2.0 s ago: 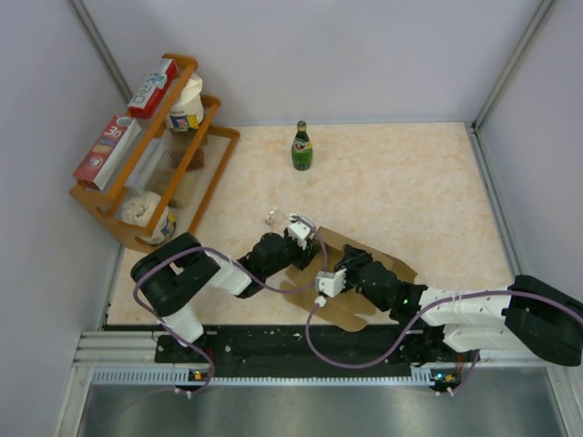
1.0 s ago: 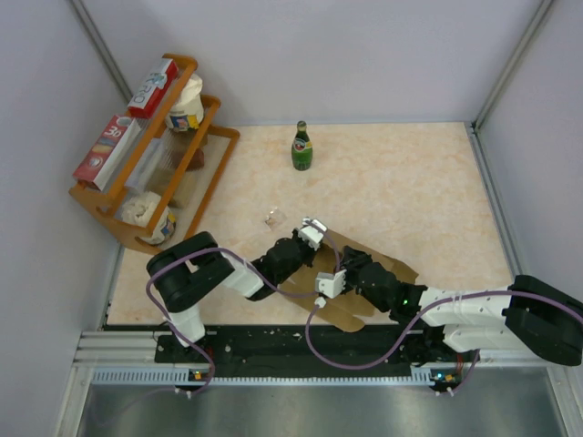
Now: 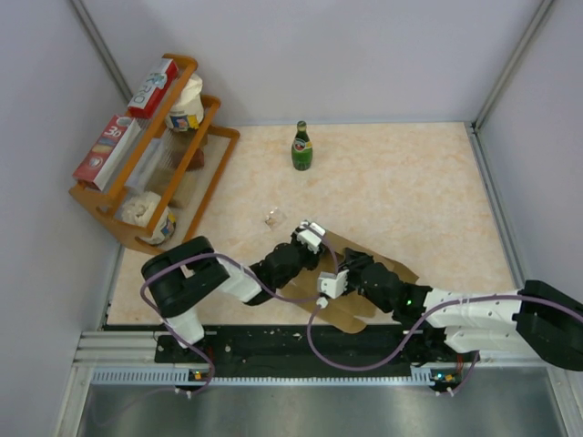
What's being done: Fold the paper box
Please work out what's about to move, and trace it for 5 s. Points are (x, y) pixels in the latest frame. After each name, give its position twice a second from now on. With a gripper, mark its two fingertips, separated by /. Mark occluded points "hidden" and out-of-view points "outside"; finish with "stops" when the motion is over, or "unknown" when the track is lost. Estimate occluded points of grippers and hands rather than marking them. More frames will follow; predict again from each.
robot's left gripper: (316, 236)/(326, 244) (308, 243)/(320, 252) (306, 255)/(318, 266) (300, 263)/(300, 263) (304, 254)/(304, 254) (308, 254)/(308, 254) (311, 255)/(311, 255) (311, 256)/(311, 256) (310, 253)/(310, 253) (313, 255)/(313, 255) (315, 255)/(315, 255)
robot's right gripper: (344, 253)/(345, 249) (344, 257)/(345, 248) (341, 259)/(344, 247) (333, 228)/(334, 226) (344, 215)/(344, 215) (347, 227)/(347, 227) (339, 234)/(339, 234) (336, 238)/(336, 238) (338, 243)/(338, 243) (337, 245)/(337, 245) (334, 249)/(334, 249)

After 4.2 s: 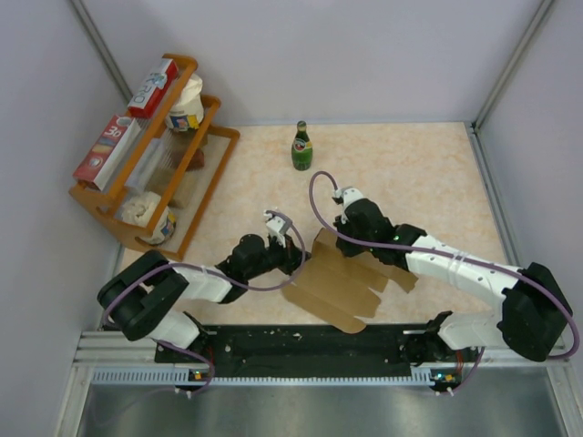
robot's left gripper: (311, 254)/(311, 254) (314, 255)/(314, 255) (316, 256)/(316, 256) (314, 256)/(314, 256) (298, 244)/(298, 244) (264, 208)/(282, 208) (261, 219)/(279, 219) (256, 225)/(273, 224) (267, 207)/(282, 209) (331, 181)/(341, 187) (351, 196)/(359, 202)
robot's right gripper: (337, 244)/(337, 244) (336, 246)/(336, 246) (333, 250)/(333, 250) (333, 249)/(333, 249) (340, 235)/(341, 234) (349, 230)/(356, 227) (356, 239)/(369, 234) (371, 240)/(386, 237) (386, 249)/(402, 250) (398, 261)/(410, 263) (393, 273)/(397, 274)

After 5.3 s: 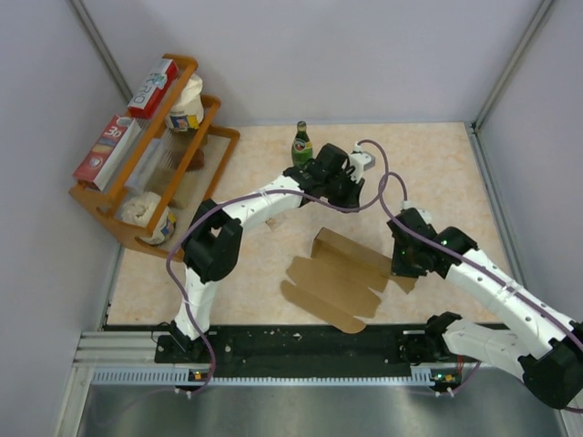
brown cardboard box: (345, 279) (342, 281) (339, 283) (332, 281) (325, 277) (319, 272) stops
robot's left gripper: (356, 208)/(358, 209) (357, 224)/(357, 224) (347, 238)/(347, 238) (329, 232)/(329, 232) (314, 228)/(314, 228) (298, 217)/(298, 217) (291, 205)/(291, 205) (307, 219)/(307, 219) (302, 234)/(302, 234) stops
robot's right gripper: (397, 271)/(397, 271) (394, 266)/(394, 266) (385, 265)/(385, 265) (373, 255)/(373, 255) (360, 247)/(360, 247) (338, 223)/(338, 223) (350, 228)/(350, 228) (357, 237)/(357, 237) (361, 242)/(361, 242) (357, 244)/(357, 244) (352, 244)/(352, 244)

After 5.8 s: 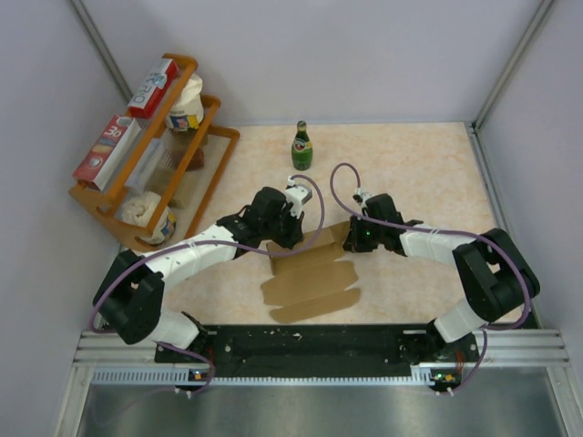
robot's right gripper: (343, 248)/(343, 248) (335, 248)/(335, 248) (331, 253)/(331, 253) (332, 253)/(332, 253) (347, 239)/(347, 239) (338, 243)/(338, 243) (332, 242)/(332, 242) (347, 240)/(347, 240) (338, 246)/(338, 246) (330, 249)/(330, 249) (330, 252)/(330, 252)

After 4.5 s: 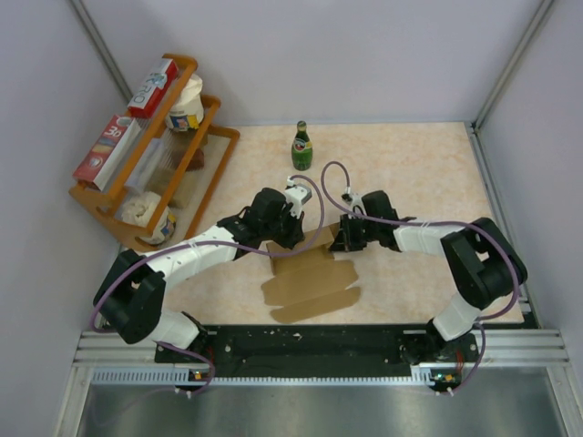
robot's right gripper: (330, 249)/(330, 249) (330, 252)/(330, 252) (344, 230)/(346, 230) (359, 226)/(374, 221) (354, 224)/(366, 218) (355, 226)/(361, 222) (355, 229)/(357, 229) (353, 236)/(353, 236) (347, 245)/(347, 245) (345, 255)/(346, 254) (338, 259)/(342, 258)

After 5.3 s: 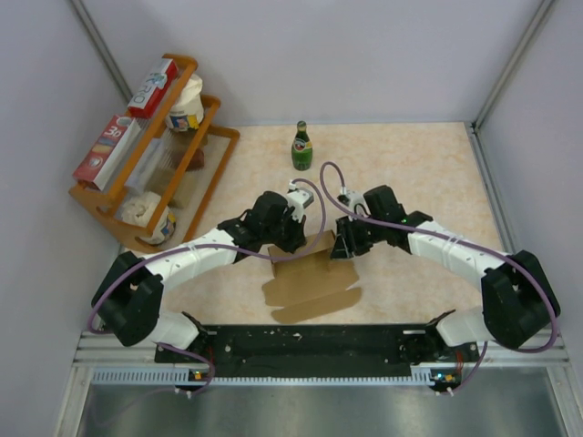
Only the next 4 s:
robot's right gripper: (330, 257)/(337, 254) (349, 226)/(362, 224) (349, 241)/(359, 239) (338, 248)/(347, 246) (333, 255)/(342, 251) (326, 258)/(335, 252) (325, 256)/(334, 249) (323, 252)/(331, 244) (321, 252)/(329, 244)

